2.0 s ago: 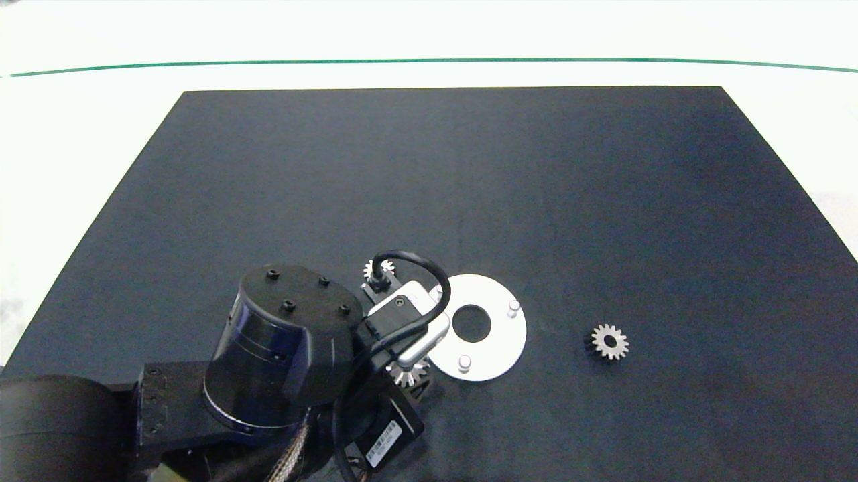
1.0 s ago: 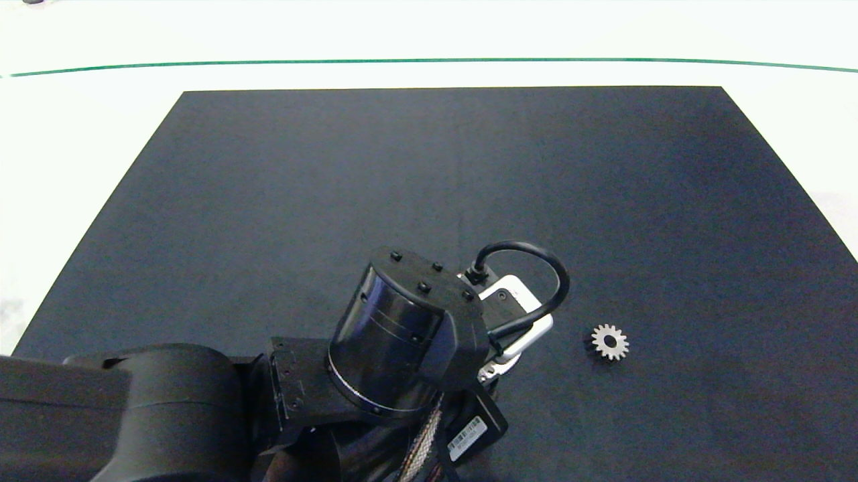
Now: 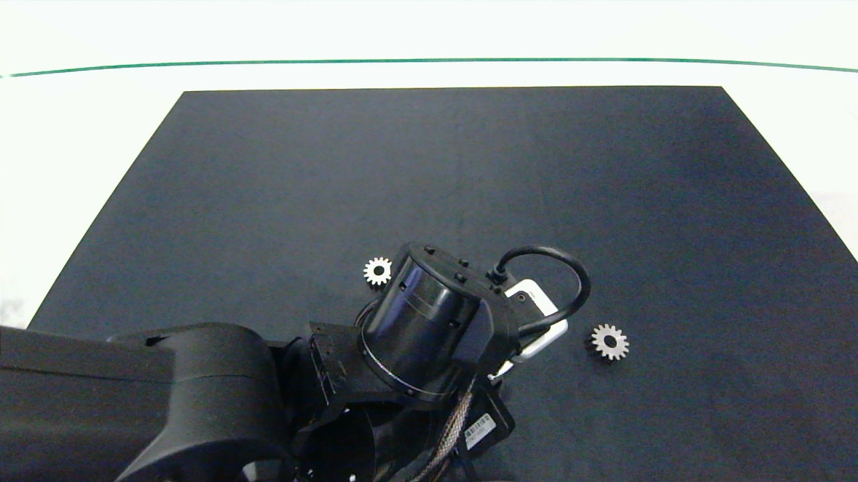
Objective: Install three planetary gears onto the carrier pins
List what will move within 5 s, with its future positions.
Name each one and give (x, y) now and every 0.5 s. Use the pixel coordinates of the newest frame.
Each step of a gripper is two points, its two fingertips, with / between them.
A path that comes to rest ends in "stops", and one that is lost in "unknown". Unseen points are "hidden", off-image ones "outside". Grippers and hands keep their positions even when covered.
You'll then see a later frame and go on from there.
robot's left gripper: (482, 359)/(482, 359) (478, 359)/(478, 359) (475, 359)/(475, 359) (473, 359)/(473, 359) (472, 360)/(472, 360) (471, 359)/(471, 359) (466, 356)/(466, 356) (442, 320)/(492, 397) (443, 292)/(496, 371) (385, 239)/(434, 299) (346, 241)/(392, 289)

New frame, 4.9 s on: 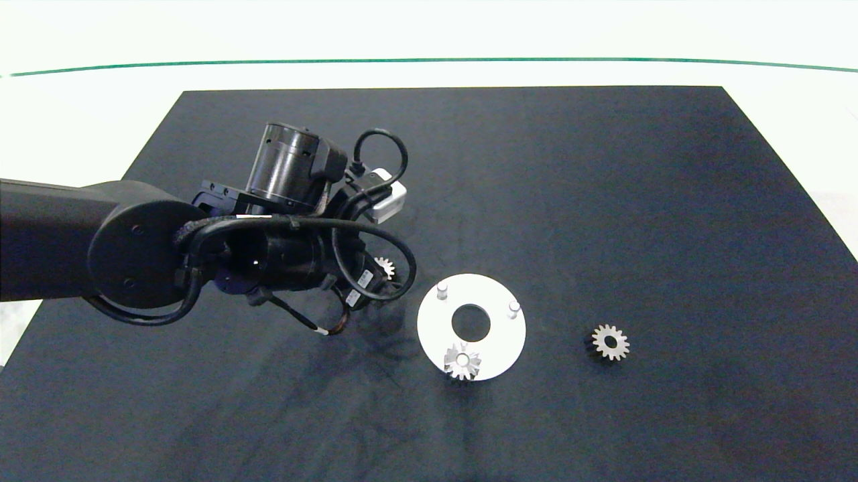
small silver gear: (379, 272) (379, 272) (379, 272) (379, 272) (379, 271) (377, 269) (377, 268) (377, 267) (379, 263) (388, 258) (418, 274)
robot's left gripper: (349, 238)/(396, 288) (347, 250)/(390, 297) (358, 253)/(395, 291) (361, 259)/(390, 289) (364, 262)/(387, 286) (368, 266)/(383, 282) (371, 269)/(379, 278) (372, 271)/(377, 276) (373, 265)/(378, 270) (384, 259)/(389, 265) (417, 278)/(422, 285)

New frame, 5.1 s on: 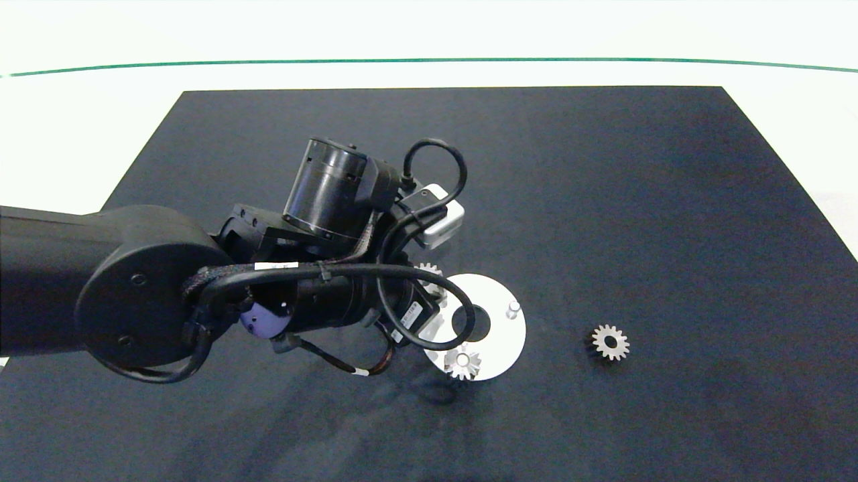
small silver gear: (428, 280) (439, 281) (448, 283) (454, 283) (452, 281) (448, 282) (446, 283) stops
robot's left gripper: (423, 283)/(429, 290) (434, 283)/(440, 290) (443, 286)/(448, 292) (447, 284)/(452, 291) (444, 279)/(450, 286) (442, 282)/(447, 289) (440, 280)/(445, 286) (438, 280)/(443, 286) (416, 258)/(466, 313) (417, 257)/(467, 312) (368, 250)/(424, 307)

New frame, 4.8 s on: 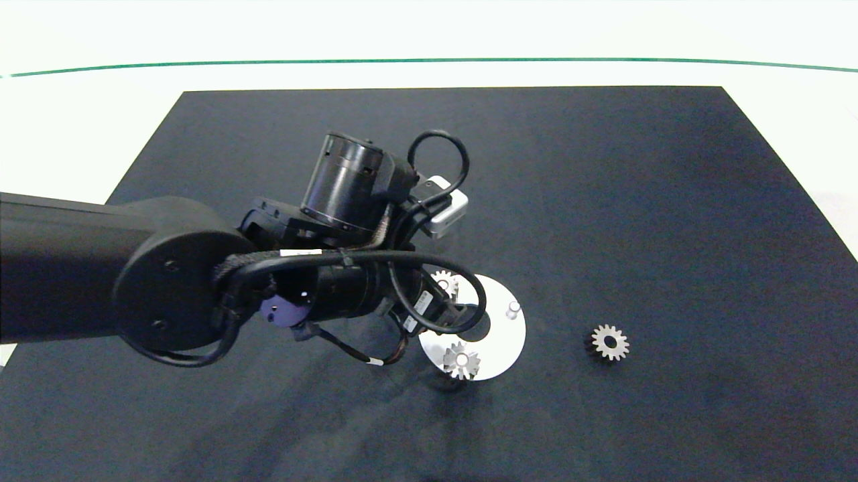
robot's left gripper: (404, 253)/(457, 307) (252, 238)/(321, 287) outside/(96, 373) outside outside outside outside outside stops
robot's right gripper: outside outside (707, 396)/(770, 340) (619, 377)/(673, 328) (594, 362)/(647, 318) (590, 354)/(634, 319) (594, 351)/(630, 322) (599, 350)/(626, 328) (598, 343)/(617, 328) (601, 341)/(612, 333) (605, 340)/(609, 337)

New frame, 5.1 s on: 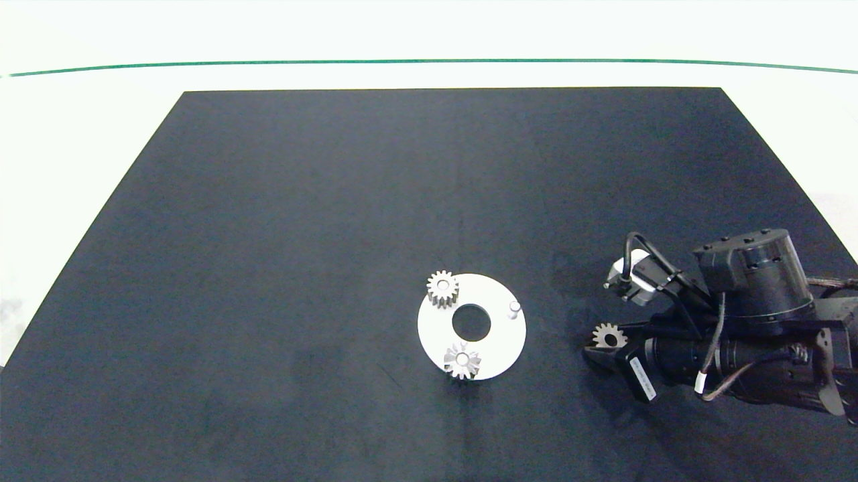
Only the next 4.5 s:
small silver gear: (609, 340) (604, 322) (579, 308) (554, 301) (535, 299) (525, 300) (518, 302) (515, 303) stops
robot's right gripper: (606, 340)/(609, 337) (602, 318)/(605, 316) (577, 305)/(580, 302) (550, 293)/(553, 291) (534, 295)/(537, 292) (523, 294)/(526, 291) (518, 299)/(521, 296) (514, 301)/(517, 298) (488, 323)/(539, 277) (501, 323)/(554, 273)

